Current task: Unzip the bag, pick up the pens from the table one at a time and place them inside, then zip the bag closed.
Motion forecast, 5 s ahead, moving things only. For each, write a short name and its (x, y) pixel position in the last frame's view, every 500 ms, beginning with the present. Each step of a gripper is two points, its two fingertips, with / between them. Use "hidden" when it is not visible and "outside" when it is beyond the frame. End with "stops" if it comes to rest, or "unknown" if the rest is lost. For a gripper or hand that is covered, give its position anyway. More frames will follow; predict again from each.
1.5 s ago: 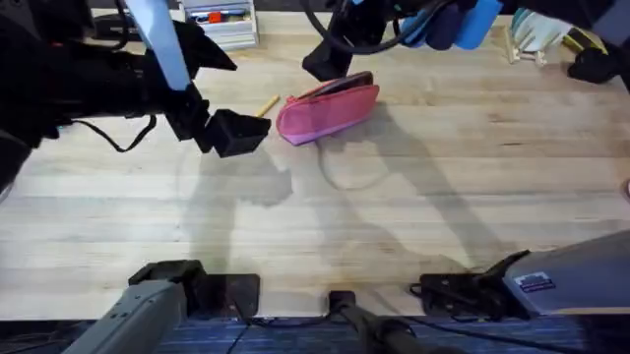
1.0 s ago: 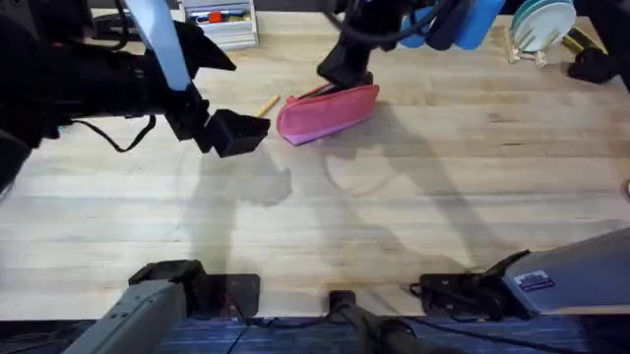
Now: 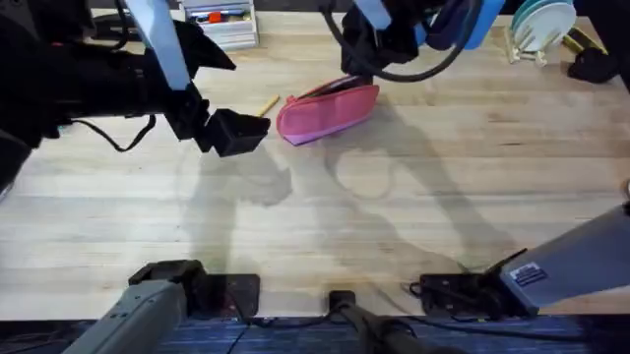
robot's left gripper: (237, 68)/(269, 116) (237, 68)/(269, 116) (237, 69)/(269, 117) (237, 69)/(269, 117) (237, 69)/(269, 117) (237, 69)/(269, 117) (220, 70)/(257, 112) (224, 81)/(257, 112) (238, 94)/(269, 122) (241, 101)/(270, 127) (244, 115)/(271, 139)
robot's right gripper: (339, 65)/(339, 65) (333, 78)/(333, 78) (329, 88)/(329, 88) (325, 99)/(325, 99) (330, 119)/(320, 80) (331, 119)/(321, 80) (338, 121)/(330, 80) (344, 90)/(343, 35) (345, 79)/(347, 20) stops

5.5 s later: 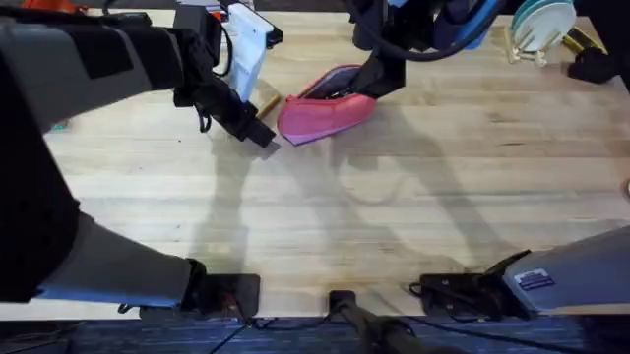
yellow pen: (259, 116) (265, 127) (266, 126) (266, 81) (284, 56) (324, 47) (351, 52) (349, 73) (340, 88) (335, 96) (335, 100)
robot's left gripper: (247, 119)/(267, 136) (257, 127)/(258, 127) (257, 127)/(257, 127) (253, 95)/(253, 95) (258, 59)/(258, 59) (311, 50)/(311, 50) (332, 63)/(332, 63) (331, 76)/(331, 77) (324, 100)/(324, 100) (310, 90)/(339, 114) (310, 79)/(341, 105)
robot's right gripper: (345, 79)/(347, 20) (345, 79)/(347, 20) (345, 79)/(347, 20) (344, 79)/(348, 21) (350, 76)/(362, 17) (385, 74)/(409, 4) (408, 71)/outside (407, 70)/outside (406, 66)/outside stops

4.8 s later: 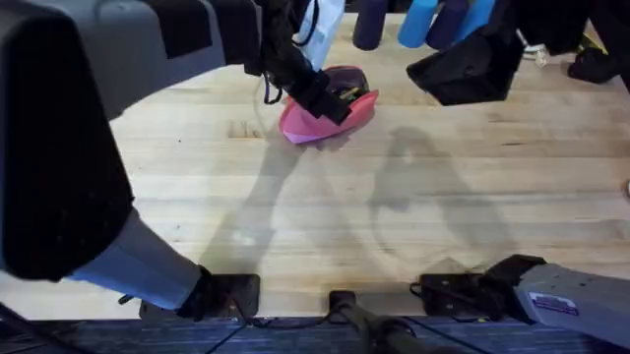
robot's left gripper: (311, 89)/(340, 114) (304, 45)/(340, 78) (268, 50)/(305, 87) (229, 42)/(266, 84) (204, 56)/(232, 101) (225, 75)/(239, 116) (242, 88)/(251, 120) stops
robot's right gripper: (405, 64)/outside (405, 64)/outside (395, 68)/outside (380, 68)/outside (348, 69)/(368, 2) (309, 69)/(329, 6) (299, 74)/(321, 16) (288, 82)/(310, 28) (256, 83)/(286, 42) (263, 67)/(306, 41) (264, 67)/(306, 40)

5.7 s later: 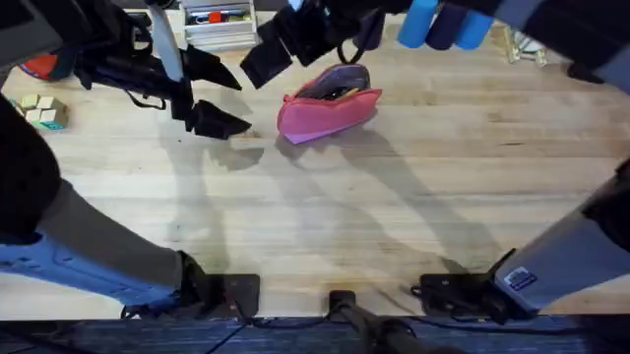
robot's left gripper: (242, 88)/(252, 120) (242, 88)/(251, 120) (242, 88)/(251, 120) (242, 88)/(251, 120) (242, 88)/(251, 120) (242, 88)/(252, 121) (262, 87)/(268, 121) (283, 95)/(287, 125) (295, 99)/(296, 114) (296, 105)/(296, 105) (295, 106)/(295, 106)
robot's right gripper: (258, 74)/(297, 50) (258, 95)/(293, 73) (266, 105)/(292, 89) (278, 103)/(286, 96) (281, 99)/(282, 99) (282, 82)/(282, 82) (282, 80)/(282, 80) (281, 80)/(282, 80) (282, 80)/(282, 80) (285, 78)/(285, 78) (324, 54)/(324, 54)

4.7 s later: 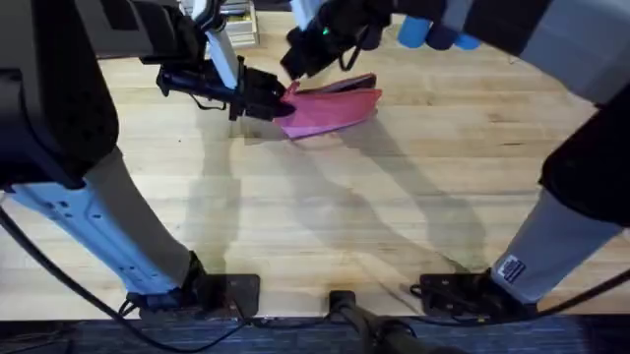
robot's left gripper: (296, 104)/(296, 104) (295, 106)/(295, 106) (295, 106)/(295, 106) (295, 106)/(295, 106) (295, 106)/(295, 106) (295, 100)/(296, 113) (286, 94)/(289, 126) (245, 96)/(252, 122) (237, 96)/(243, 126) stops
robot's right gripper: (294, 71)/(294, 71) (324, 54)/(324, 54) (324, 50)/(324, 50) (318, 27)/(320, 27) (288, 64)/(325, 38) (287, 69)/(324, 43) (284, 72)/(321, 47) (268, 87)/(302, 62) (259, 102)/(290, 77) (262, 110)/(289, 88) (277, 101)/(279, 99)

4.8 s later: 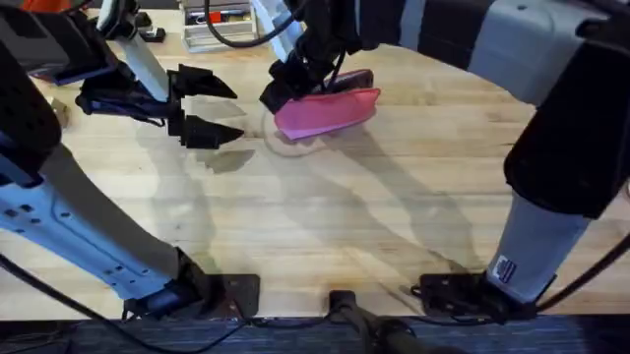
robot's left gripper: (237, 96)/(243, 127) (237, 96)/(243, 127) (239, 97)/(244, 127) (267, 99)/(269, 133) (276, 96)/(277, 129) (291, 98)/(291, 115) (291, 105)/(291, 106) stops
robot's right gripper: (273, 105)/(284, 96) (277, 99)/(277, 99) (277, 92)/(277, 92) (279, 81)/(279, 81) (279, 81)/(279, 81) (279, 82)/(279, 82) (281, 82)/(281, 82) (302, 72)/(302, 71) (323, 67)/(323, 67) (373, 56)/(373, 56) (388, 74)/(388, 74)

